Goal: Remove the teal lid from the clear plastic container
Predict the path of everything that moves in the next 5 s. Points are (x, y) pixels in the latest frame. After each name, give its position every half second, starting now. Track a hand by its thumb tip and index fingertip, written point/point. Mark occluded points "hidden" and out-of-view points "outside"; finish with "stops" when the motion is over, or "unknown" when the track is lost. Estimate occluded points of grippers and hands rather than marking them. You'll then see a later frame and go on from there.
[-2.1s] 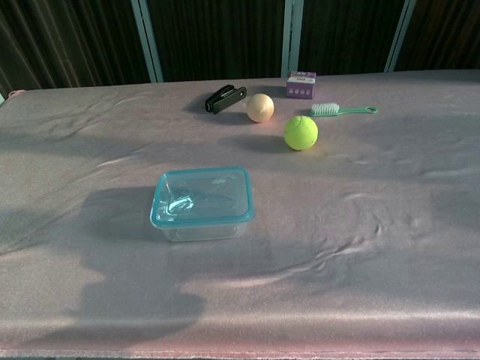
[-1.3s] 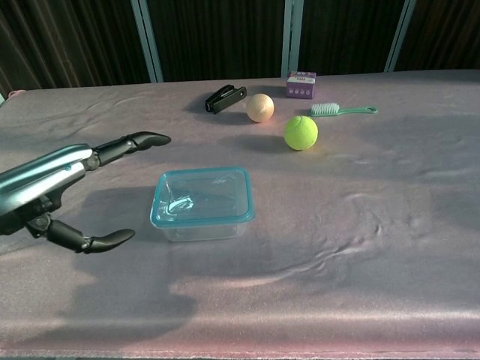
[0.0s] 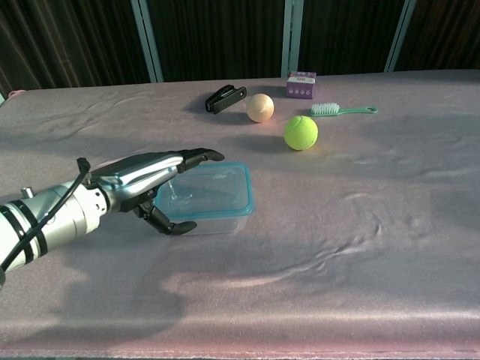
teal plastic lid: (203, 191) (204, 189) (209, 191) (217, 195) (212, 190) (232, 198) (233, 199) (230, 199) (227, 200) stops
clear plastic container: (203, 200) (205, 198) (209, 201) (217, 205) (212, 200) (231, 207) (232, 209) (229, 209) (227, 210) stops
left robot hand: (197, 224)/(224, 157) (200, 222)/(225, 154) (205, 225)/(229, 156) (211, 229)/(236, 157) (207, 223)/(229, 150) (226, 232)/(249, 157) (227, 234)/(250, 159) (224, 235)/(248, 160) (221, 236)/(245, 160) stops
right robot hand: outside outside outside (421, 201)/(385, 157) (398, 195)/(367, 158) (351, 213)/(324, 181) (302, 227)/(285, 204) (276, 227)/(265, 211) (265, 230)/(258, 215) (262, 228)/(257, 214) (265, 225)/(261, 211)

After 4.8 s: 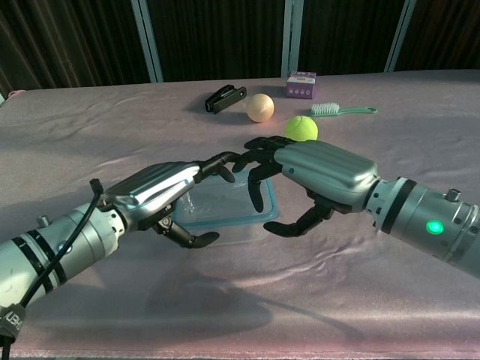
teal plastic lid: (224, 198) (223, 199) (222, 199) (221, 198) (220, 198) (218, 198) (215, 196) (214, 189) (220, 173) (234, 159) (289, 114)
clear plastic container: (223, 209) (223, 210) (222, 210) (221, 209) (220, 209) (219, 210) (216, 209) (216, 209) (227, 209) (236, 215) (235, 218)
left robot hand: (219, 235)/(242, 159) (219, 235)/(242, 160) (218, 236)/(241, 161) (218, 236)/(240, 162) (217, 237)/(239, 163) (215, 239)/(239, 166) (211, 238)/(235, 173) (213, 238)/(235, 167) (214, 234)/(236, 157) (211, 231)/(239, 150) (188, 226)/(227, 145)
right robot hand: (264, 226)/(259, 211) (267, 224)/(262, 210) (266, 223)/(261, 210) (265, 220)/(261, 206) (264, 217)/(261, 203) (259, 209)/(257, 194) (247, 205)/(245, 191) (239, 187)/(235, 179) (240, 164)/(238, 157) (266, 136)/(265, 130) (335, 93)/(335, 87)

